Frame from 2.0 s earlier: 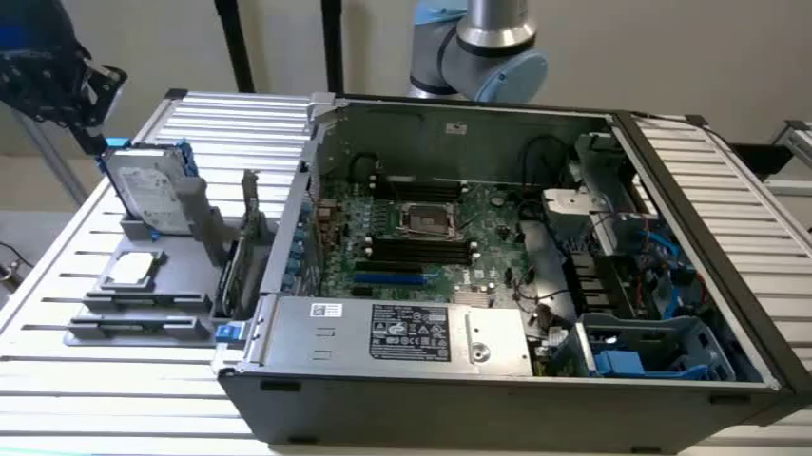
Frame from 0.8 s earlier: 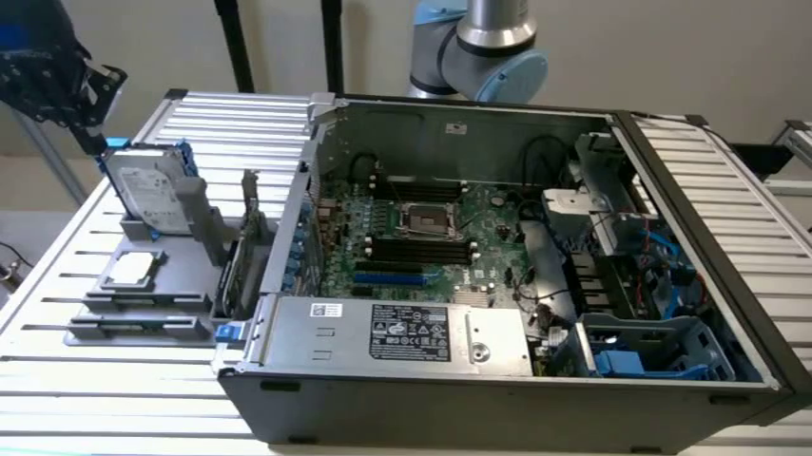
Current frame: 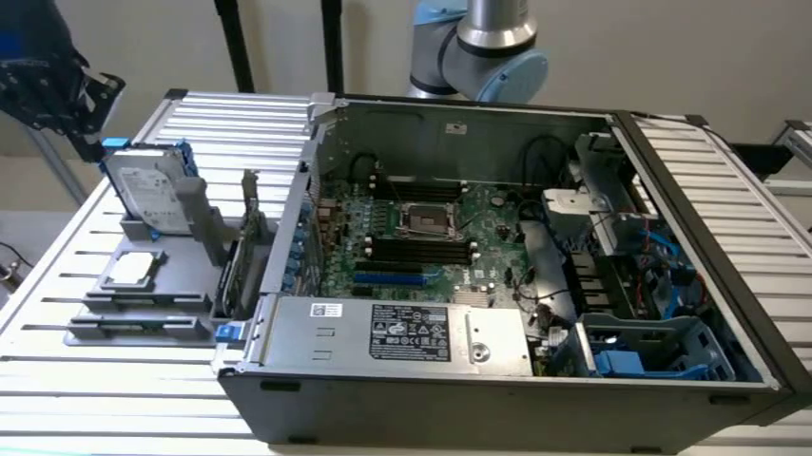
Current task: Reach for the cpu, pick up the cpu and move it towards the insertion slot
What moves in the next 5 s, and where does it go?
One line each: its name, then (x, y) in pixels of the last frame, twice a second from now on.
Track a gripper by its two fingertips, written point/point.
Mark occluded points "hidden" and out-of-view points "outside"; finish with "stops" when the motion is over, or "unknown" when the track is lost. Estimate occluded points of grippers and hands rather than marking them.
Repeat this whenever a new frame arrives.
gripper: (95, 157)/(95, 157) (91, 170)/(91, 170) (90, 180)/(89, 180) (83, 185)/(83, 185) (75, 189)/(75, 189) (76, 189)/(74, 189) (85, 189)/(65, 188) (94, 188)/(54, 187) (102, 186)/(43, 184) (109, 189)/(39, 187) (113, 195)/(44, 193)

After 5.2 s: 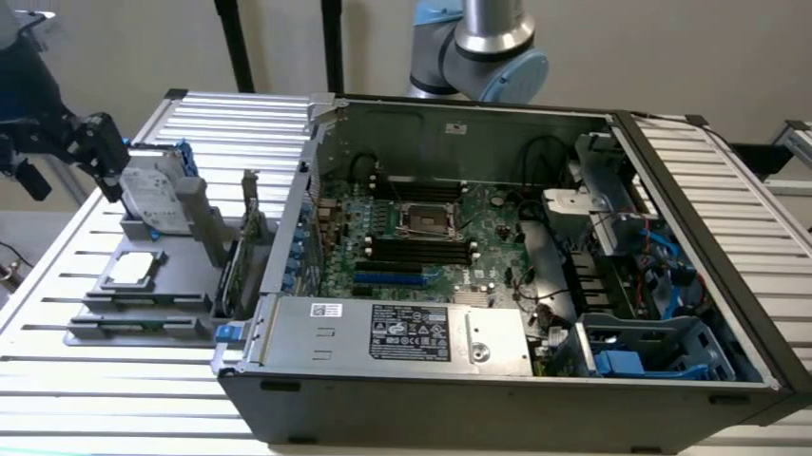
gripper: (114, 197)/(46, 196) (118, 203)/(50, 202) (121, 209)/(55, 208) (124, 216)/(58, 215) (126, 224)/(61, 223) (128, 231)/(64, 230) (131, 237)/(67, 236) (136, 242)/(74, 242) (142, 247)/(80, 247) (146, 252)/(86, 252) (149, 257)/(89, 256)

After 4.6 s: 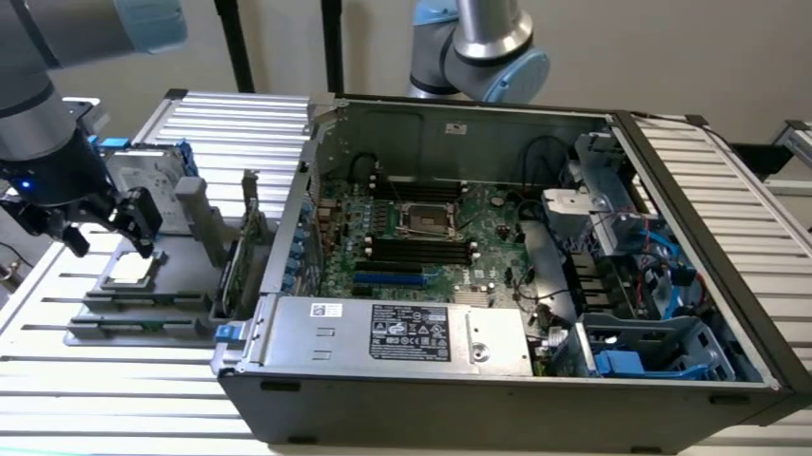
gripper: (147, 253)/(86, 253) (150, 258)/(90, 257) (151, 262)/(92, 262) (153, 265)/(95, 265) (155, 265)/(97, 264) (153, 264)/(96, 263) (153, 265)/(96, 265) (157, 266)/(100, 265) stops

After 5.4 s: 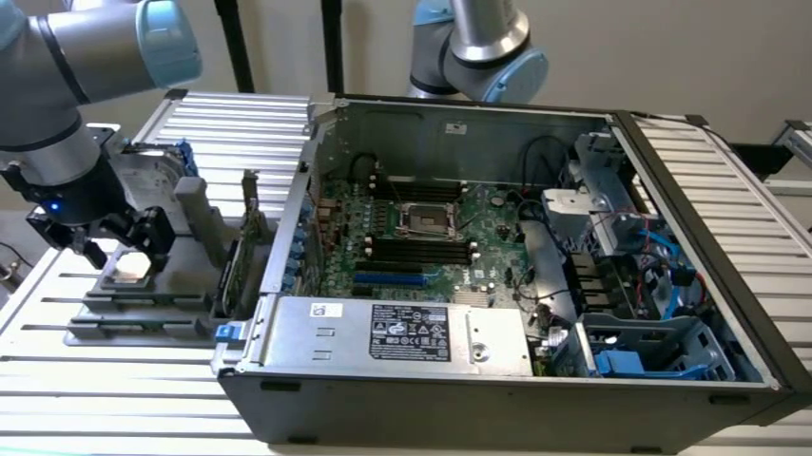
square silver CPU: (132, 269) (132, 269) (132, 269) (132, 269) (132, 269) (132, 269) (132, 269) (130, 265) (127, 262) (122, 252) (115, 240)
gripper: (160, 266)/(104, 265) (160, 265)/(104, 264) (160, 265)/(104, 264) (160, 266)/(104, 265) (160, 267)/(104, 266) (156, 268)/(111, 267) (152, 269)/(116, 268) (151, 268)/(115, 267) (149, 264)/(113, 264) (143, 256)/(107, 255) (136, 244)/(98, 244)

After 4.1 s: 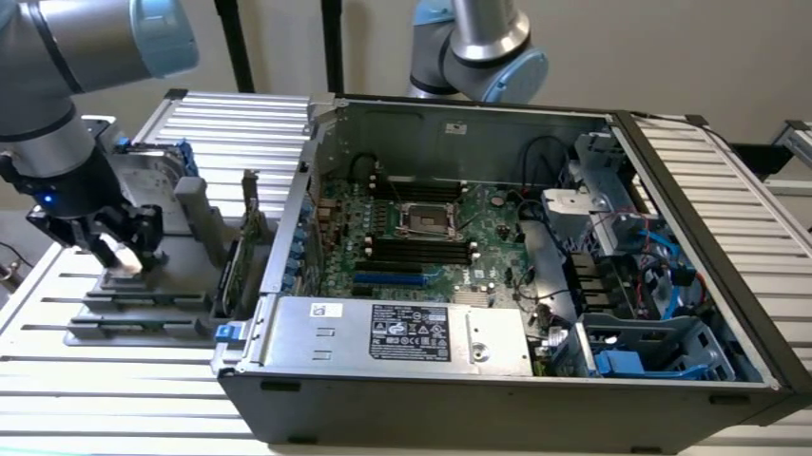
square silver CPU: (127, 261) (120, 249) (114, 238) (108, 227) (101, 215) (101, 201) (106, 186) (114, 170) (125, 153) (139, 136) (157, 124)
gripper: (148, 263)/(112, 262) (142, 254)/(105, 253) (135, 242)/(97, 241) (130, 230)/(90, 229) (128, 217)/(87, 216) (128, 203)/(85, 202) (133, 188)/(89, 187) (144, 172)/(98, 171) (156, 155)/(108, 153) (171, 138)/(122, 136) (189, 125)/(139, 123)

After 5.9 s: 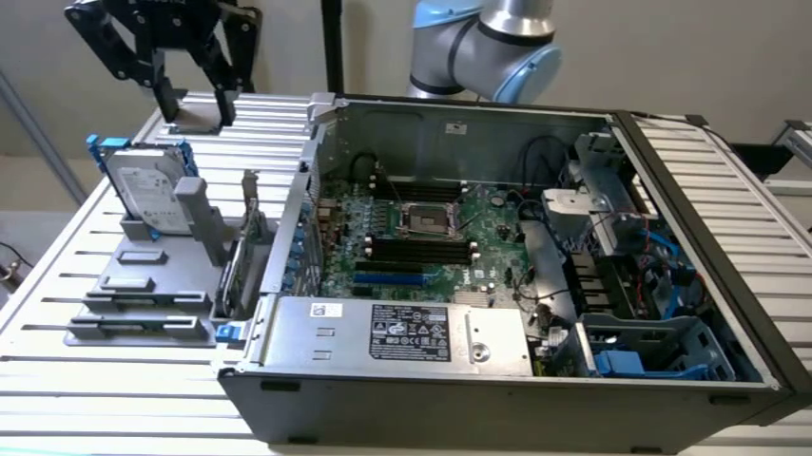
square silver CPU: (197, 119) (222, 119) (247, 119) (273, 119) (298, 119) (322, 119) (347, 119) (369, 120) (388, 121) (407, 122) (419, 123)
gripper: (230, 121)/(181, 119) (255, 122)/(206, 119) (279, 122)/(231, 120) (303, 122)/(255, 120) (327, 123)/(279, 121) (350, 123)/(304, 121) (374, 124)/(328, 122) (397, 126)/(352, 124) (417, 129)/(374, 127) (432, 128)/(391, 126) (442, 125)/(403, 123)

